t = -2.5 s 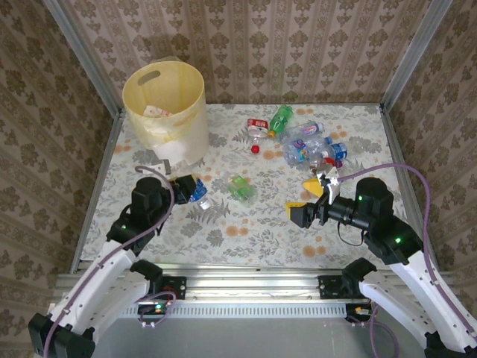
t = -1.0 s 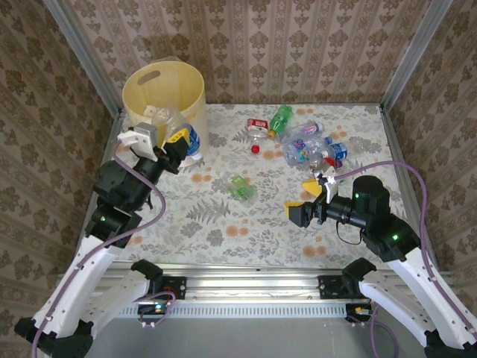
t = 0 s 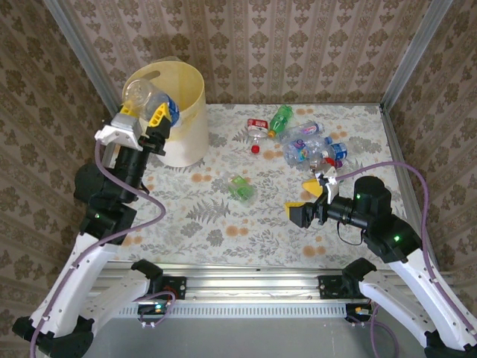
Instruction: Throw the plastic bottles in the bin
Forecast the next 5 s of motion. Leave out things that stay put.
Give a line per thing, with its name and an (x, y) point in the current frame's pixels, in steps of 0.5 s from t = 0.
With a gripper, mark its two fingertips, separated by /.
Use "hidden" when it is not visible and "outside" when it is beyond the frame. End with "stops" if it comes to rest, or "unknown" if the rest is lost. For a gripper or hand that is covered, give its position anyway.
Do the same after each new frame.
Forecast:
clear bottle with blue label: (152, 103) (139, 93) (128, 77) hidden hidden hidden hidden hidden hidden hidden hidden
robot's left gripper: (139, 100)/(158, 104) (125, 92)/(145, 95) (113, 76)/(134, 77) (119, 65)/(137, 64) (119, 75)/(152, 69) (121, 86)/(154, 82) (149, 118)/(180, 119) (136, 137)/(168, 138) (134, 150)/(164, 150) (135, 153)/(165, 153) (137, 156)/(167, 155)
robot's right gripper: (285, 203)/(303, 184) (285, 203)/(303, 184) (285, 203)/(303, 184) (285, 203)/(303, 184) (286, 204)/(303, 185) (286, 204)/(303, 185) (280, 200)/(298, 186) (265, 201)/(284, 192) (248, 204)/(268, 193) (243, 206)/(261, 195) (243, 204)/(259, 193)

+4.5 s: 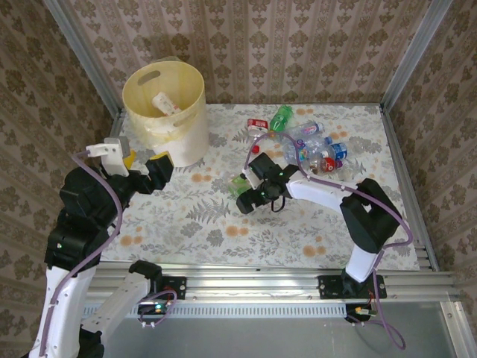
clear bottle with green label: (239, 187) (239, 183) (239, 180) (241, 173) (253, 156) (256, 160) (255, 163) (249, 158) (210, 140) (164, 116) (148, 100)
robot's left gripper: (135, 153)/(165, 153) (137, 156)/(167, 155) (140, 157)/(169, 155) (171, 151)/(196, 149) (216, 152)/(238, 153) (237, 150)/(257, 151) (245, 151)/(257, 151) (244, 150)/(254, 150) (195, 125)/(207, 125) (141, 102)/(159, 105) (126, 88)/(147, 93)
robot's right gripper: (243, 206)/(261, 195) (243, 204)/(259, 193) (242, 200)/(253, 191) (246, 190)/(257, 182) (257, 179)/(269, 170) (258, 180)/(269, 171) (258, 184)/(269, 174) (254, 188)/(272, 171) (259, 195)/(279, 174) (265, 199)/(285, 178) (264, 200)/(284, 179)

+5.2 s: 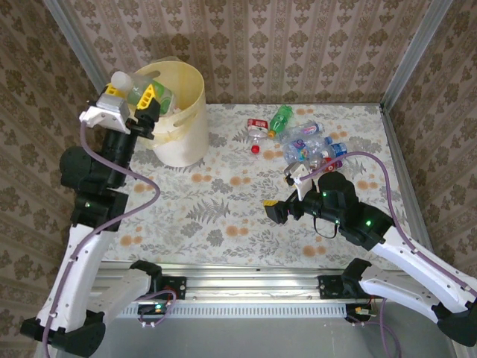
clear bottle with green label: (145, 92) (142, 82) (140, 73) (157, 99) hidden hidden hidden hidden hidden hidden hidden
robot's left gripper: (124, 81)/(146, 86) (122, 72)/(144, 76) (120, 61)/(140, 62) (131, 74)/(161, 70) (115, 65)/(149, 67) (126, 87)/(159, 95) (144, 102)/(175, 113) (153, 108)/(184, 120) (149, 109)/(180, 121) stops
robot's right gripper: (264, 200)/(284, 179) (265, 201)/(284, 179) (267, 202)/(287, 180) (273, 203)/(293, 181) (275, 198)/(298, 182) (293, 180)/(320, 178) (307, 178)/(332, 187) (311, 179)/(333, 192) (310, 181)/(330, 194) (313, 184)/(333, 198) (317, 185)/(336, 198)

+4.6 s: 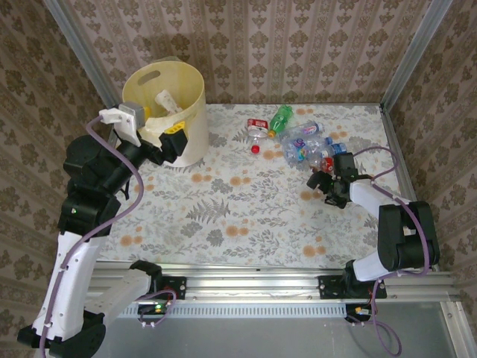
clear bottle with white cap: (338, 178) (335, 180) (335, 180) (337, 178) (337, 167) (318, 160) (295, 162) (285, 165) (281, 166) (277, 167) (246, 153)
robot's left gripper: (150, 111)/(181, 122) (149, 111)/(181, 123) (149, 112)/(181, 124) (151, 115)/(182, 126) (181, 126)/(207, 138) (225, 138)/(248, 150) (241, 132)/(263, 142) (262, 139)/(279, 145) (268, 143)/(279, 147) (270, 143)/(277, 146) (262, 139)/(269, 141)
robot's right gripper: (314, 184)/(334, 197) (318, 184)/(338, 197) (320, 182)/(339, 196) (323, 184)/(337, 193) (324, 177)/(337, 185) (304, 173)/(317, 173) (285, 181)/(298, 175) (272, 187)/(285, 178) (269, 188)/(282, 178) (269, 187)/(282, 177) (266, 191)/(287, 174)

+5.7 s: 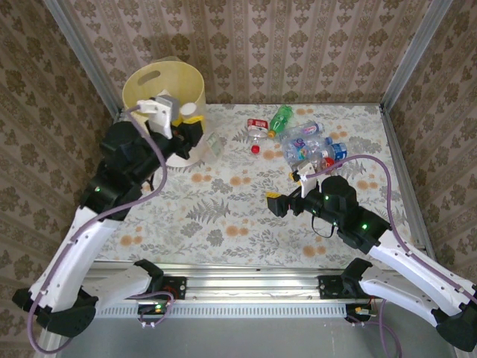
clear bottle with white cap: (203, 134) (177, 109) (151, 84) (147, 87) (154, 104) hidden hidden hidden hidden hidden hidden
robot's left gripper: (188, 112)/(199, 117) (147, 91)/(163, 97) (127, 72)/(144, 75) (121, 60)/(136, 62) (135, 70)/(164, 70) (113, 61)/(150, 68) (138, 85)/(172, 97) (145, 95)/(179, 110) (153, 101)/(186, 118) (148, 104)/(182, 121) (149, 107)/(183, 123)
robot's right gripper: (268, 192)/(290, 175) (268, 194)/(290, 176) (269, 194)/(291, 177) (269, 195)/(291, 177) (272, 196)/(294, 179) (275, 185)/(300, 174) (297, 172)/(322, 176) (311, 166)/(333, 179) (313, 167)/(330, 184) (314, 161)/(329, 179) (315, 159)/(329, 177)

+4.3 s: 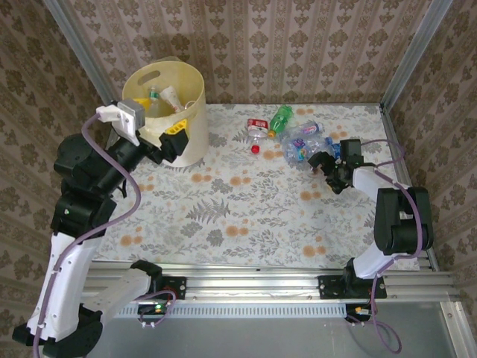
red-label bottle with purple cap: (326, 164) (327, 165) (329, 166) (330, 168) (336, 169) (343, 169) (345, 169) (331, 180) (321, 170) (305, 161) (292, 158)
robot's left gripper: (149, 103)/(183, 120) (148, 105)/(181, 122) (150, 108)/(183, 124) (152, 109)/(185, 125) (154, 111)/(187, 127) (153, 114)/(185, 130) (156, 114)/(188, 129) (166, 117)/(196, 133) (204, 134)/(229, 154) (250, 161)/(268, 179) (272, 167)/(289, 187)
robot's right gripper: (313, 164)/(329, 182) (315, 159)/(329, 178) (316, 159)/(329, 176) (317, 172)/(328, 185) (333, 160)/(346, 180) (335, 155)/(345, 176) (334, 158)/(343, 178) (324, 171)/(332, 184) (311, 169)/(322, 179) (296, 159)/(307, 163) (280, 163)/(290, 164)

